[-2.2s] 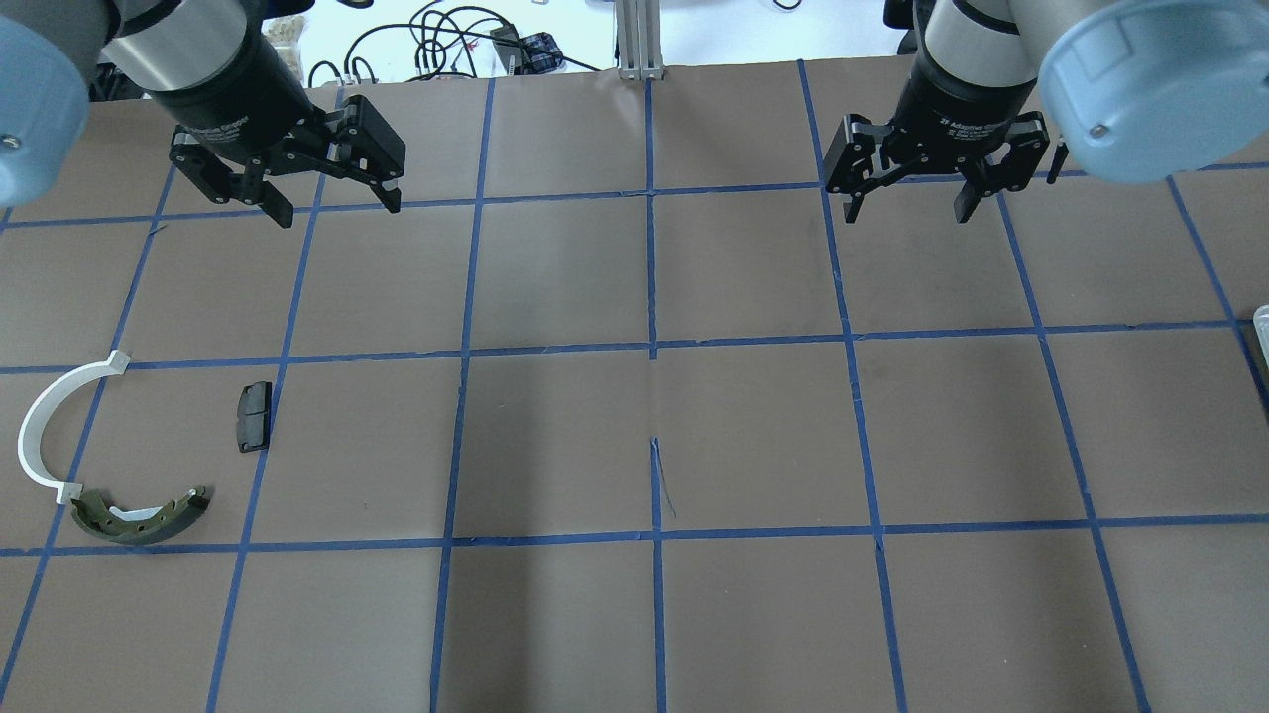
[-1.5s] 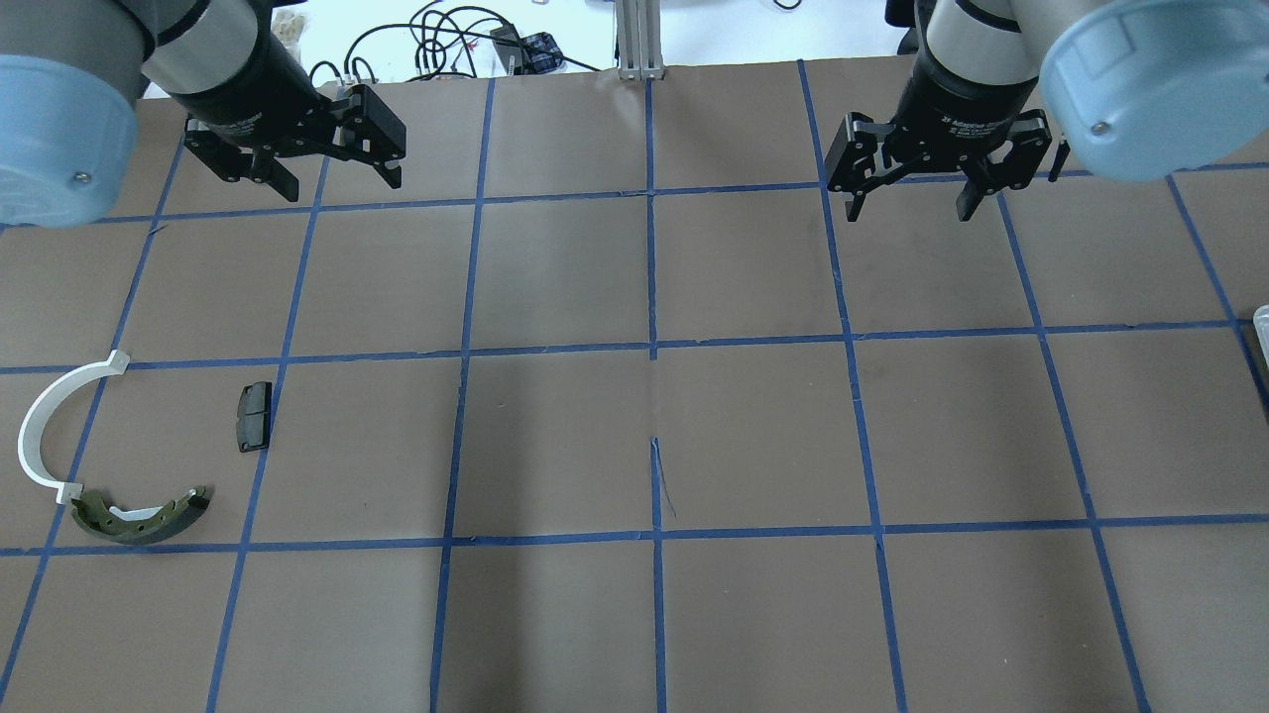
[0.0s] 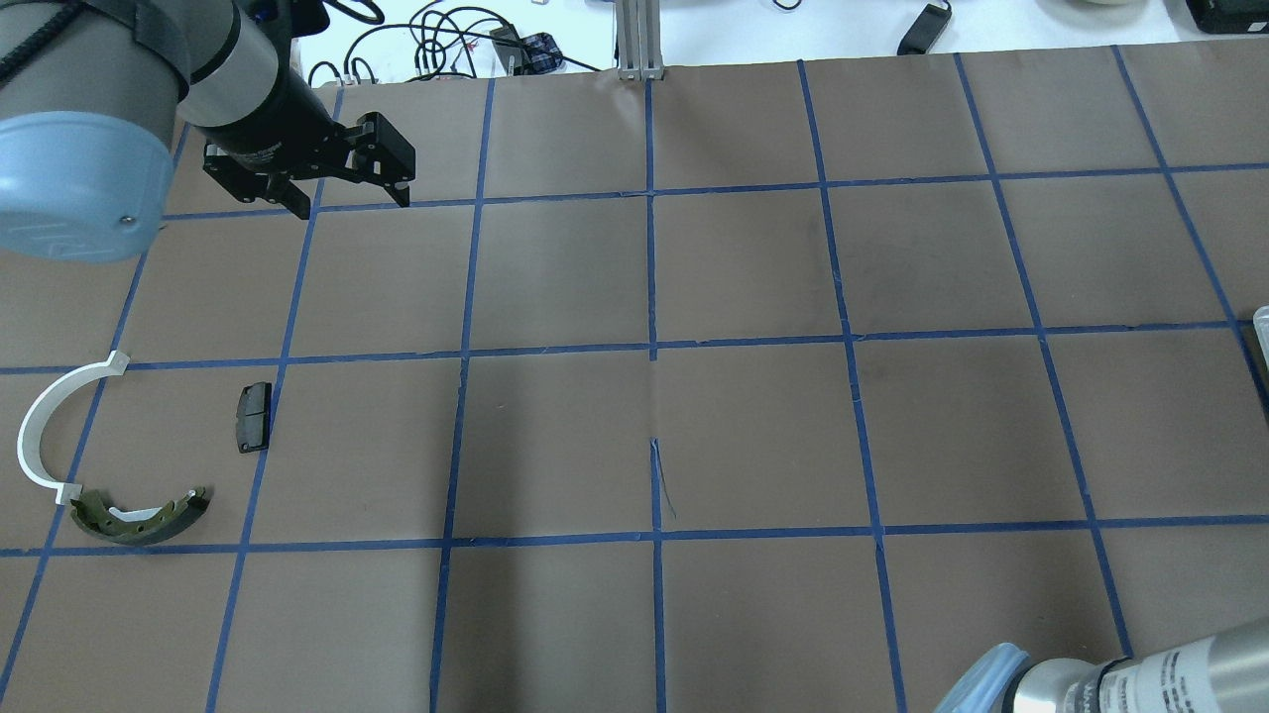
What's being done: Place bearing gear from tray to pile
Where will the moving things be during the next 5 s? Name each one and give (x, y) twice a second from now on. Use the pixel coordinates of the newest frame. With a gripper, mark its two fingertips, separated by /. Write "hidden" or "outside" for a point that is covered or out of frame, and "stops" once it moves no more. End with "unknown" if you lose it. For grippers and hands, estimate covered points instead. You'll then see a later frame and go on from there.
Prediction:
robot's left gripper: (312, 210)/(403, 198) (313, 212)/(404, 199) (302, 224)/(394, 213) (297, 223)/(390, 213) (303, 223)/(395, 213) (300, 222)/(392, 213) (300, 222)/(392, 213) (296, 224)/(389, 215) (290, 221)/(383, 211) (279, 222)/(371, 211) (277, 226)/(369, 215)
robot's right gripper: outside outside outside outside outside outside outside (1166, 273)/(1189, 264) (892, 289)/(917, 288) (694, 317)/(716, 318) (647, 343)/(666, 342)

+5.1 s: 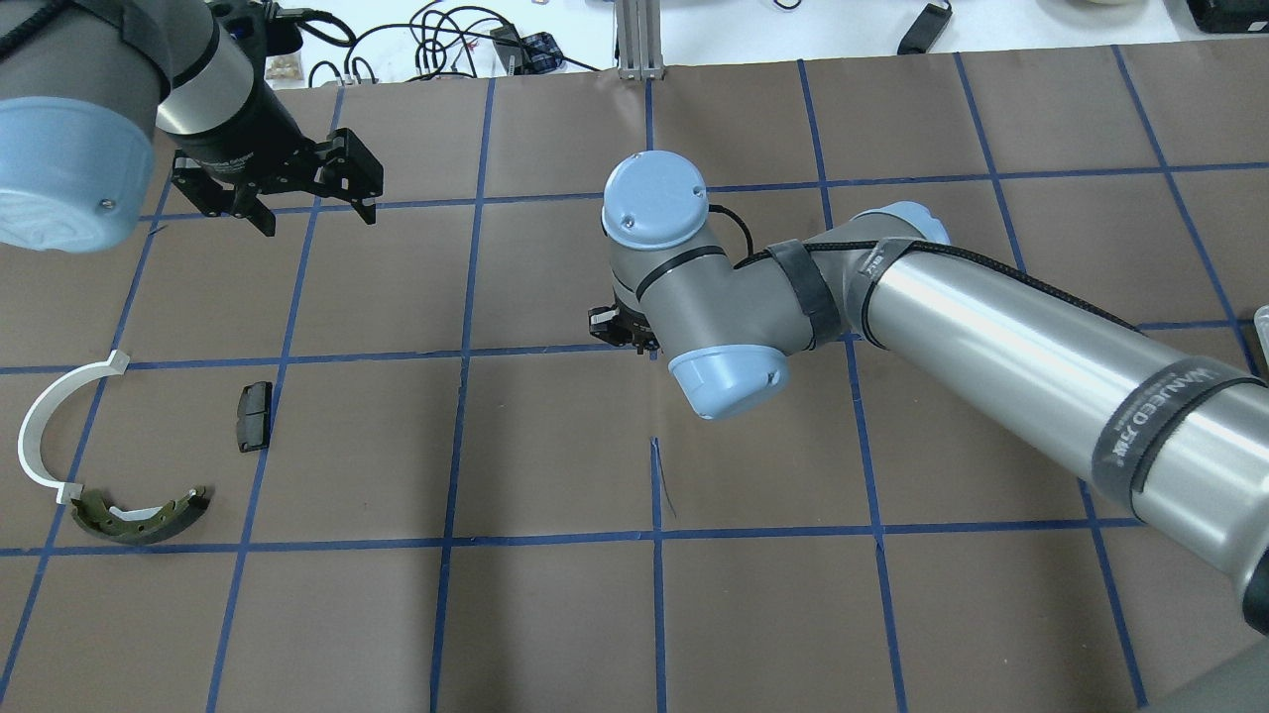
small black bearing gear: hidden hidden (674, 370) (674, 370) (674, 370) (674, 370) (674, 370) (674, 370) (674, 370) (665, 364) (616, 327)
robot's left gripper: (277, 227)/(369, 216) (269, 229)/(360, 217) (271, 233)/(362, 222) (358, 255)/(442, 245) (496, 291)/(575, 283) (583, 326)/(656, 320) (628, 370)/(697, 364) (646, 373)/(705, 367) (649, 364)/(703, 359) (659, 368)/(689, 365) (656, 353)/(674, 352)
robot's right gripper: (645, 346)/(665, 344) (632, 353)/(676, 349) (684, 286)/(763, 278) (964, 239)/(1057, 220) outside outside outside outside outside outside (1212, 327)/(1228, 319)

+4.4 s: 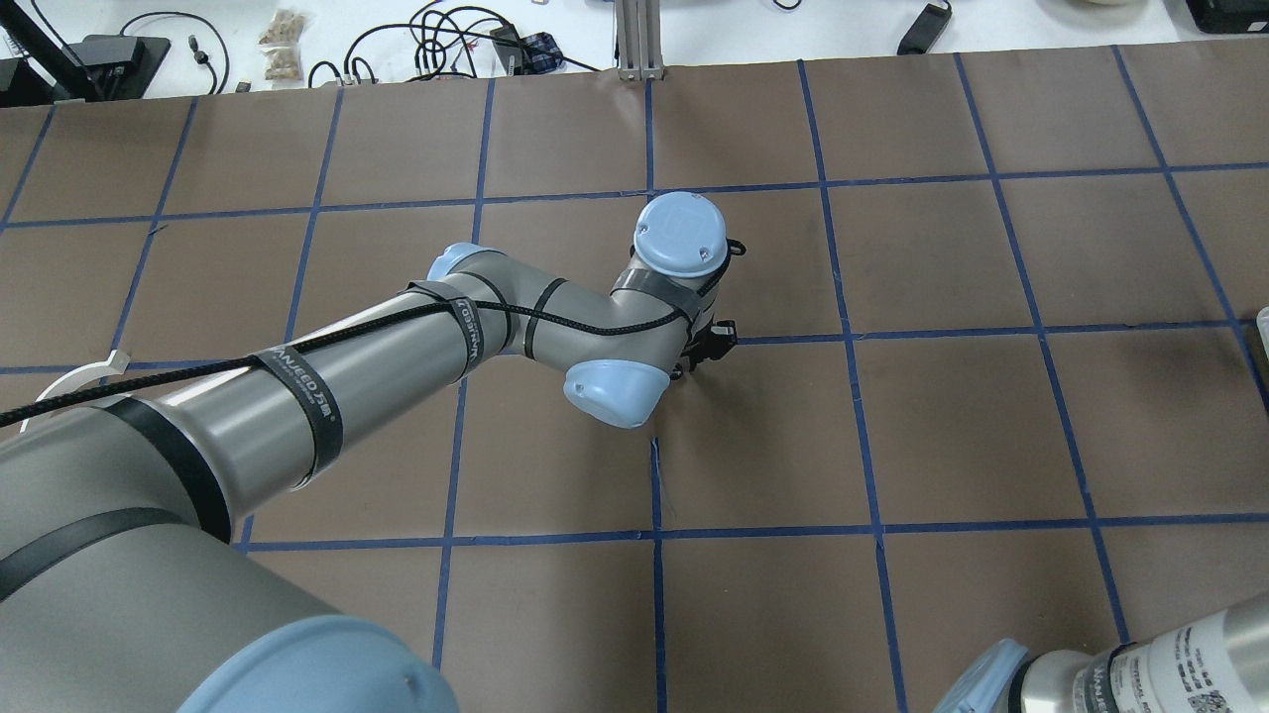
small black bearing gear: (674, 370) (625, 333) (567, 296) (407, 273) (268, 306) (241, 340) (214, 374) (190, 404) hidden hidden hidden
robot's left gripper: (658, 368)/(690, 365) (662, 361)/(679, 360) (560, 292)/(578, 291) (395, 266)/(413, 267) (246, 303)/(263, 306) (177, 369)/(193, 372) (181, 377)/(230, 385) (283, 292)/(353, 299) (461, 275)/(531, 268) (576, 324)/(646, 312) (602, 342)/(670, 331)
robot's right gripper: outside (1248, 324)/(1263, 315) (1038, 341)/(1057, 341) (798, 333)/(817, 336) (682, 339)/(700, 341) (652, 334)/(675, 336) (662, 282)/(731, 287) (803, 208)/(897, 207) (849, 205)/(957, 203) (857, 172)/(969, 170) (854, 166)/(964, 165)

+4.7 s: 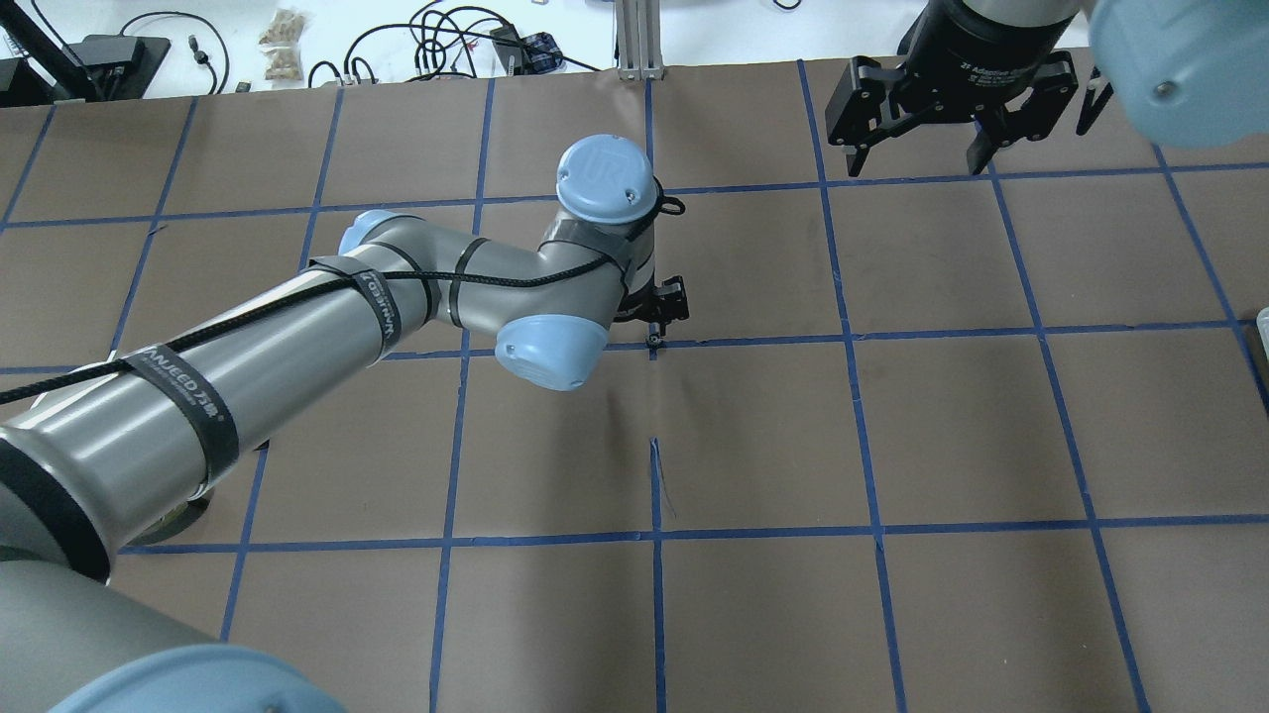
small black bearing gear: (654, 341) (654, 341) (654, 341) (654, 341) (577, 312) (409, 294) (248, 347) (172, 391) (161, 408) stops
robot's left gripper: (588, 339)/(657, 328) (607, 340)/(673, 329) (620, 342)/(676, 333) (640, 343)/(663, 340) (585, 314)/(603, 315) (396, 281)/(414, 284) (220, 353)/(238, 355) (146, 393)/(162, 396) (151, 407)/(167, 410) (144, 402)/(178, 408) (116, 374)/(179, 387)

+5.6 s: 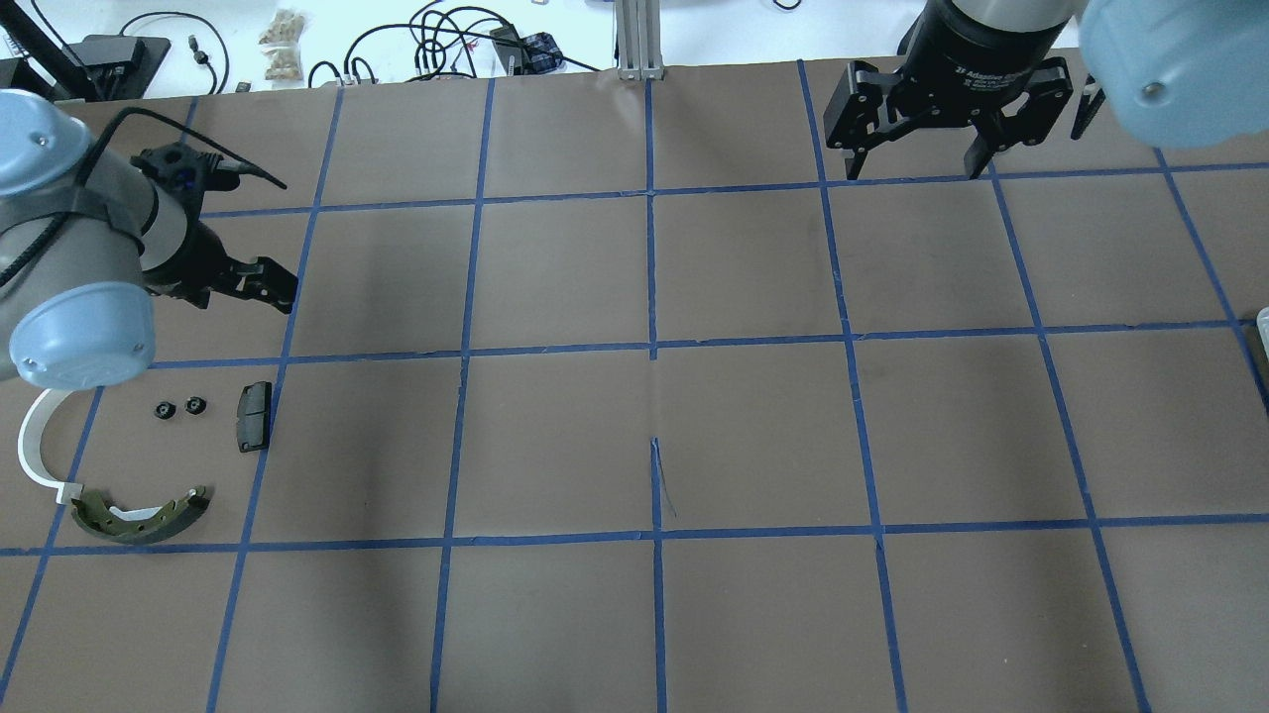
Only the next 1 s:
robot's left gripper: (209, 302)/(285, 307) (287, 239)/(384, 235) (285, 227)/(389, 230)

